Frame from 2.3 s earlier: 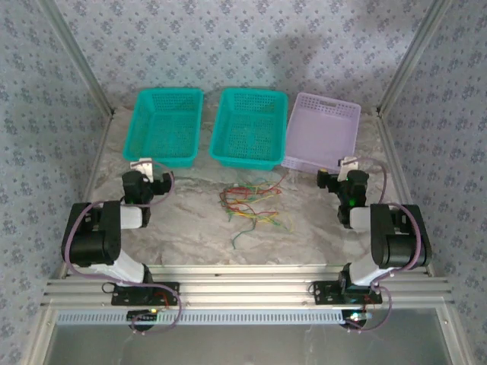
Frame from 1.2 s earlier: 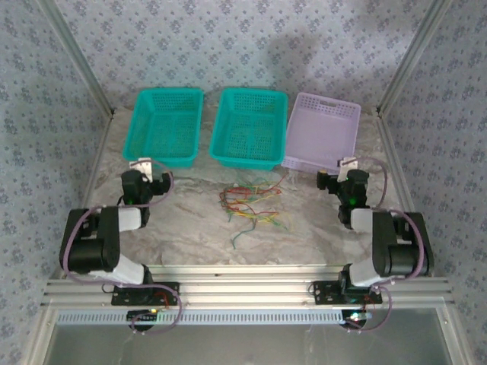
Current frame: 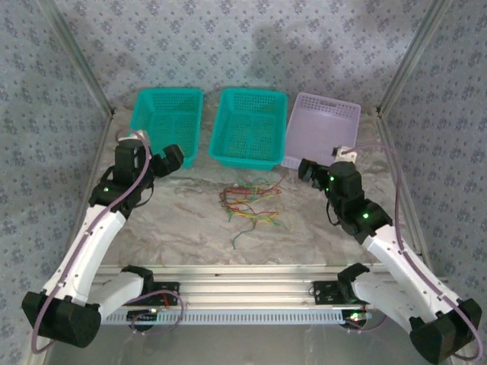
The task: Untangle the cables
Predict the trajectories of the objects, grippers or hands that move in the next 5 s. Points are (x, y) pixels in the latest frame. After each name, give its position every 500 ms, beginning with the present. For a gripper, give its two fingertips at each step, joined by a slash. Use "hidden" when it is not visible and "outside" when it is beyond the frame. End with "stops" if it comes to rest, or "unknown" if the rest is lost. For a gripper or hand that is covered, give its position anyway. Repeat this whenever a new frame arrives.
red cable: (245, 197) (245, 197) (245, 197) (245, 197) (245, 197) (247, 198) (248, 198) (252, 200) (257, 201) (261, 200) (262, 199)
green cable: (243, 210) (243, 210) (243, 210) (243, 210) (243, 210) (243, 210) (244, 210) (250, 210) (255, 210) (260, 208) (262, 205)
yellow-green cable: (255, 205) (255, 205) (255, 205) (255, 205) (255, 205) (257, 205) (261, 204) (274, 202) (283, 194) (288, 186) (291, 181)
yellow-green cable: (252, 202) (252, 202) (252, 202) (252, 202) (252, 202) (253, 202) (256, 201) (263, 200) (268, 195) (272, 190) (273, 187)
yellow-green cable: (256, 214) (256, 214) (256, 214) (256, 214) (257, 214) (257, 213) (259, 211) (264, 209) (267, 206) (269, 202) (269, 199)
robot's left gripper: (149, 163)/(175, 151) (159, 174)/(187, 167) (178, 183)/(206, 180) (208, 194)/(234, 194) (221, 205)/(247, 205) (226, 205)/(252, 205) (225, 208)/(250, 210) (224, 211)/(249, 212) (225, 211)/(247, 212) (234, 210)/(246, 211) (237, 209)/(248, 209)
robot's right gripper: (308, 160)/(337, 167) (293, 184)/(323, 185) (283, 198)/(308, 197) (279, 211)/(300, 214) (281, 218)/(297, 221) (287, 217)/(291, 217) (293, 213)/(293, 213) (313, 201)/(313, 201) (320, 190)/(320, 190) (320, 178)/(320, 179) (321, 173)/(321, 173)

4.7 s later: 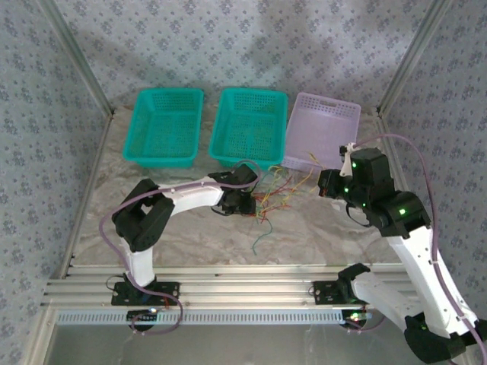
red cable: (263, 200) (261, 198) (249, 201) (231, 206) (214, 199) (201, 196) (208, 203) (215, 210) (222, 217) stops
green cable: (263, 207) (261, 204) (249, 207) (228, 213) (222, 199) (205, 194) (213, 205) (220, 215) (227, 226) stops
yellow-green cable: (291, 183) (292, 180) (287, 184) (279, 192) (283, 192) (299, 196) (293, 188) (286, 180) (280, 172) (271, 176) (268, 178)
yellow-green cable: (274, 188) (273, 186) (266, 190) (255, 200) (255, 196) (269, 198) (267, 190) (265, 183) (263, 175) (260, 177) (259, 178)
yellow-green cable: (270, 201) (269, 199) (260, 202) (245, 208) (244, 202) (260, 206) (259, 198) (257, 191) (256, 183) (253, 186) (252, 186)
robot's left gripper: (237, 210)/(248, 210) (237, 207)/(247, 207) (232, 203)/(239, 203) (217, 197)/(217, 197) (194, 188)/(194, 188) (178, 186)/(178, 186) (181, 189)/(181, 189) (204, 192)/(222, 189) (222, 164)/(243, 160) (242, 170)/(264, 170) (249, 171)/(269, 170)
robot's right gripper: (322, 176)/(322, 176) (321, 170)/(321, 170) (319, 166)/(319, 166) (312, 178)/(313, 178) (344, 181)/(345, 181) (361, 179)/(361, 180) (353, 179)/(353, 179) (326, 172)/(326, 172) (303, 174)/(304, 174) (291, 179)/(291, 179) (287, 182)/(287, 182)

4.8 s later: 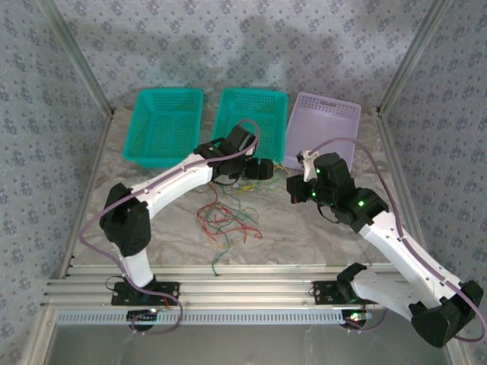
yellow-green cable: (268, 177) (267, 179) (267, 179) (266, 183) (274, 181) (287, 171) (292, 172) (296, 175) (252, 180) (193, 211) (194, 210)
yellow-green cable: (259, 178) (259, 178) (256, 178) (247, 168) (217, 150) (191, 142) (187, 148) (188, 156) (179, 175) (163, 193) (175, 188)
yellow-green cable: (252, 186) (252, 186) (252, 186) (246, 186) (237, 177) (252, 148) (256, 145) (256, 151) (245, 185) (223, 225) (225, 223)
robot's left gripper: (247, 173)/(269, 172) (253, 170)/(265, 169) (258, 170)/(260, 170) (244, 152)/(244, 152) (196, 120)/(196, 120) (146, 120)/(146, 120) (135, 125)/(135, 125) (131, 138)/(131, 138) (126, 145)/(126, 145) (134, 149)/(134, 149) (167, 144)/(167, 144)
robot's right gripper: (288, 181)/(288, 181) (286, 183)/(286, 183) (286, 183)/(286, 183) (296, 183)/(296, 183) (330, 179)/(330, 179) (352, 180)/(352, 180) (361, 183)/(361, 183) (372, 190)/(372, 190) (370, 192)/(370, 192) (334, 191)/(336, 191) (235, 187)/(246, 185)

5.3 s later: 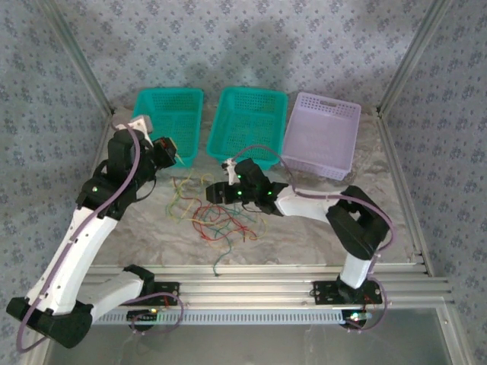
yellow-green cable: (195, 209) (195, 207) (195, 207) (194, 205) (223, 186) (260, 168) (282, 168) (301, 169) (313, 164) (324, 158) (329, 152)
yellow-green cable: (180, 182) (183, 180) (183, 180) (183, 180) (194, 178) (202, 173) (197, 169) (194, 167) (184, 179) (172, 196) (169, 203)
yellow-green cable: (227, 222) (227, 221) (227, 221) (227, 221) (236, 202) (245, 180) (246, 171) (250, 163) (246, 186) (241, 216) (237, 234)
robot's left gripper: (170, 143)/(170, 143) (170, 140)/(170, 140) (169, 140)/(169, 140) (169, 141)/(169, 141) (165, 143)/(165, 143) (152, 156)/(152, 156) (133, 156)/(133, 156) (126, 155)/(126, 155) (113, 152)/(113, 152) (116, 152)/(116, 152) (148, 155)/(148, 155)
robot's right gripper: (205, 194)/(215, 193) (192, 195)/(202, 195) (199, 192)/(210, 191) (193, 197)/(203, 198) (204, 189)/(204, 189) (273, 158)/(273, 158) (305, 161)/(305, 161) (339, 162)/(339, 162) (365, 172)/(366, 172) (362, 165)/(362, 166) (358, 117)/(359, 117)

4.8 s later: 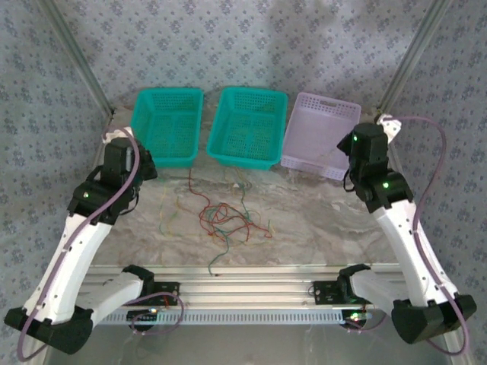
red cable: (224, 216) (224, 216) (224, 216) (224, 216) (224, 216) (224, 216) (224, 216) (224, 217) (224, 217) (228, 222) (246, 216)
yellow-green cable: (331, 154) (325, 148) (319, 141) (317, 142) stops
yellow-green cable: (165, 205) (174, 200) (183, 195) (184, 194) (185, 194) (187, 193) (188, 188) (189, 185) (188, 184) (189, 183) (206, 165)
yellow-green cable: (237, 234) (236, 235) (235, 235) (235, 235) (235, 235) (236, 234) (237, 234) (237, 233) (237, 233) (240, 242) (256, 226)
robot's left gripper: (139, 157)/(139, 157) (163, 152)/(163, 152) (186, 144)/(186, 144) (189, 145)/(189, 145) (190, 145)/(190, 145) (193, 145)/(193, 145) (183, 141)/(183, 141) (182, 141)/(182, 141) (180, 142)/(180, 142) (180, 141)/(180, 141) (172, 142)/(172, 142)
robot's right gripper: (361, 133)/(361, 134) (353, 102)/(353, 102) (338, 120)/(339, 120) (326, 136)/(327, 137) (325, 113)/(341, 120) (309, 123)/(327, 131) (236, 180)/(249, 176) (209, 222)/(219, 213) (196, 220)/(206, 210) (198, 223)/(200, 221) (223, 196)/(224, 196)

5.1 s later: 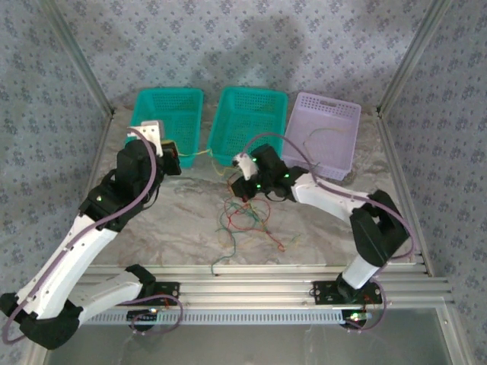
red cable: (250, 214) (262, 201) (270, 194) (278, 195) (289, 194) (284, 204) (276, 205) (275, 206) stops
green cable: (238, 226) (250, 210) (260, 200) (267, 199) (274, 200) stops
yellow-green cable: (211, 160) (218, 150) (219, 143) (201, 149) (167, 142) (158, 169) (173, 172) (188, 167) (201, 173) (203, 180) (199, 179)
yellow-green cable: (260, 221) (272, 201) (278, 189) (285, 186) (295, 190) (285, 218) (274, 227) (277, 214) (280, 208) (283, 208) (288, 211)
robot's left gripper: (170, 143)/(170, 143) (162, 150)/(162, 150) (155, 146)/(155, 146) (141, 148)/(141, 148) (110, 152)/(110, 152) (120, 145)/(120, 145) (134, 137)/(134, 137) (161, 128)/(161, 128) (169, 131)/(169, 131) (176, 135)/(176, 135) (176, 136)/(176, 136)
robot's right gripper: (232, 189)/(232, 189) (258, 161)/(258, 161) (274, 149)/(274, 149) (285, 154)/(285, 154) (325, 161)/(325, 161) (280, 172)/(280, 172) (256, 180)/(262, 179) (255, 178)/(266, 175) (277, 180)/(290, 178) (282, 198)/(292, 197) (283, 203)/(284, 203)

